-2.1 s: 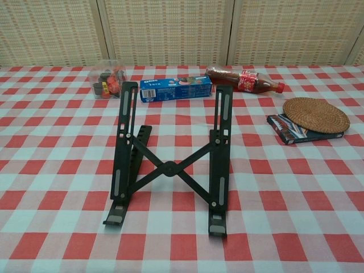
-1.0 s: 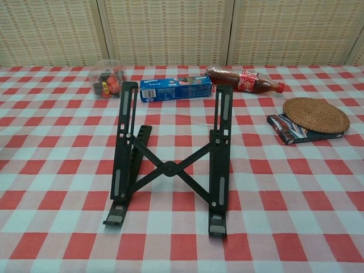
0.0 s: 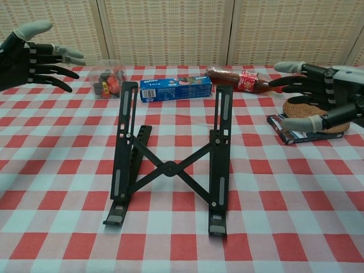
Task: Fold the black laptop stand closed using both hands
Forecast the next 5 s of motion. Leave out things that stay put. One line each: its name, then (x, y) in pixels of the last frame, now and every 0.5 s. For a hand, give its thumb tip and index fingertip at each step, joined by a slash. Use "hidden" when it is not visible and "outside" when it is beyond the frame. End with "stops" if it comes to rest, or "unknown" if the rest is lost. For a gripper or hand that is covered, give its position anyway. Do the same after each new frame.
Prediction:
black laptop stand: (170, 159) (170, 159) (170, 159) (160, 162) (150, 162) (144, 167) (141, 172) (141, 176) (145, 176) (151, 173) (152, 176)
left robot hand: (51, 24)/(83, 56) (79, 35)/(106, 65) (101, 45)/(125, 76) (97, 43)/(125, 75) (46, 10)/(92, 52) (3, 3)/(60, 61) (0, 15)/(52, 76) (0, 20)/(52, 80) (0, 18)/(56, 78) (0, 10)/(65, 70) (0, 9)/(69, 60)
right robot hand: (282, 123)/(275, 67) (249, 123)/(249, 82) (226, 122)/(226, 87) (212, 107)/(204, 86) (213, 110)/(188, 80) (231, 144)/(188, 96) (216, 147)/(177, 98) (203, 162)/(168, 113) (202, 185)/(169, 137) (211, 198)/(178, 152) (215, 204)/(182, 158)

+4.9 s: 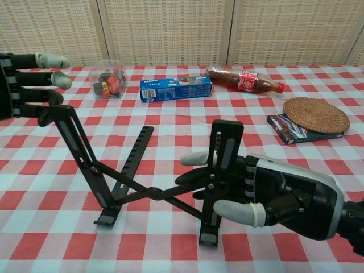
black laptop stand: (152, 176) (152, 176) (152, 176) (152, 176) (152, 176) (152, 176) (151, 176) (149, 178) (144, 181) (139, 182) (139, 182)
left robot hand: (0, 6)/(69, 63) (3, 36)/(71, 58) (16, 114)/(75, 94) (37, 176)/(94, 135) (72, 191)/(113, 153) (92, 190)/(124, 157) (96, 191)/(128, 158) (91, 194)/(125, 161) (84, 197)/(120, 163) (81, 196)/(116, 163) (80, 194)/(115, 161)
right robot hand: (214, 206)/(181, 160) (225, 193)/(189, 145) (257, 166)/(210, 116) (280, 111)/(234, 67) (279, 111)/(239, 71) (280, 113)/(242, 75) (283, 114)/(245, 76) (283, 125)/(246, 86) (278, 153)/(242, 115) (256, 197)/(229, 157) (227, 223)/(216, 175)

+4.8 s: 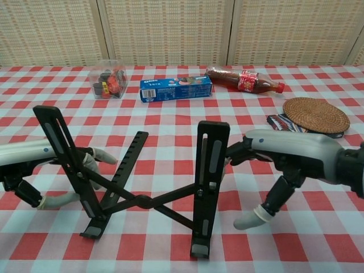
black laptop stand: (139, 182) (139, 182) (139, 182) (139, 183) (139, 184) (150, 174) (157, 181) (158, 188) stops
left robot hand: (81, 195)/(116, 162) (79, 193)/(113, 159) (79, 192)/(113, 159) (79, 192)/(113, 159) (74, 188)/(110, 149) (60, 174)/(98, 131) (53, 154)/(91, 111) (70, 148)/(108, 107) (94, 156)/(131, 116) (108, 164)/(144, 124) (112, 166)/(148, 125)
right robot hand: (235, 225)/(221, 176) (214, 220)/(208, 173) (207, 217)/(204, 180) (204, 219)/(201, 181) (202, 220)/(184, 167) (204, 175)/(197, 108) (225, 122)/(223, 42) (237, 147)/(200, 64) (233, 189)/(171, 116) (229, 205)/(166, 144) (224, 208)/(164, 151)

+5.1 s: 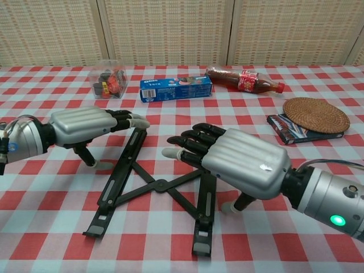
left robot hand: (113, 166)/(149, 125) (117, 169)/(152, 127) (120, 171)/(155, 128) (127, 171)/(160, 127) (122, 164)/(151, 119) (93, 147)/(120, 100) (74, 142)/(100, 94) (64, 142)/(89, 94) (62, 143)/(88, 94) (61, 140)/(85, 91) (22, 126)/(44, 74)
right robot hand: (222, 208)/(163, 152) (220, 207)/(160, 151) (211, 199)/(152, 140) (199, 187)/(144, 125) (194, 184)/(138, 122) (206, 198)/(128, 158) (205, 199)/(121, 185) (194, 203)/(120, 196) (183, 201)/(134, 198) (183, 193)/(118, 179) (230, 138)/(168, 92)

